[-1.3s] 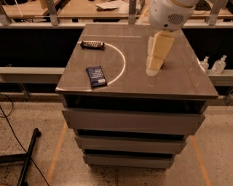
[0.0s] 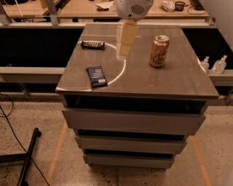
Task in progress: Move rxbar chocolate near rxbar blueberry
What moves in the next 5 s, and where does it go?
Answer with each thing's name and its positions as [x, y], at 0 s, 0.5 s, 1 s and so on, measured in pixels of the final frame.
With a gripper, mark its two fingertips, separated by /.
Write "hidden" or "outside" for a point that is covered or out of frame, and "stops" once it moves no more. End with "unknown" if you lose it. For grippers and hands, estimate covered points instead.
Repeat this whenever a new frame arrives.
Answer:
robot gripper: [121, 58]/[120, 32] [118, 48]/[119, 26] [115, 44]/[116, 24] [110, 46]/[113, 28] [104, 51]/[107, 33] [96, 54]/[101, 37] [90, 55]/[96, 39] [89, 54]/[94, 38] [86, 50]/[91, 36] [84, 49]/[89, 35] [84, 52]/[89, 38]

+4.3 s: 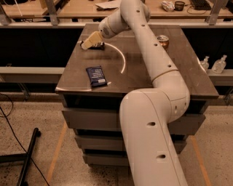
black rxbar chocolate bar: [92, 45] [92, 45] [92, 45] [92, 45] [91, 46] [88, 47] [87, 47] [86, 47] [84, 45] [79, 37] [80, 33]
robot gripper: [83, 48]/[88, 34] [84, 51]/[89, 37] [85, 54]/[89, 40] [86, 56]/[90, 42] [88, 54]/[91, 43] [90, 51]/[92, 45] [91, 50]/[92, 45] [90, 49]/[92, 45] [88, 48]/[90, 43] [85, 38]/[86, 34] [87, 35]/[88, 30]

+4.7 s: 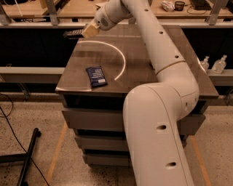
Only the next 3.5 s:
black rxbar chocolate bar: [77, 34] [82, 33] [87, 32] [98, 35] [107, 45] [106, 52] [108, 59] [112, 70]
robot gripper: [83, 35]/[85, 31] [89, 34]/[90, 30] [94, 33]/[95, 29] [106, 37]/[107, 33] [114, 48]/[115, 43] [114, 54]/[115, 49] [116, 61]/[117, 55] [118, 70]/[122, 59]

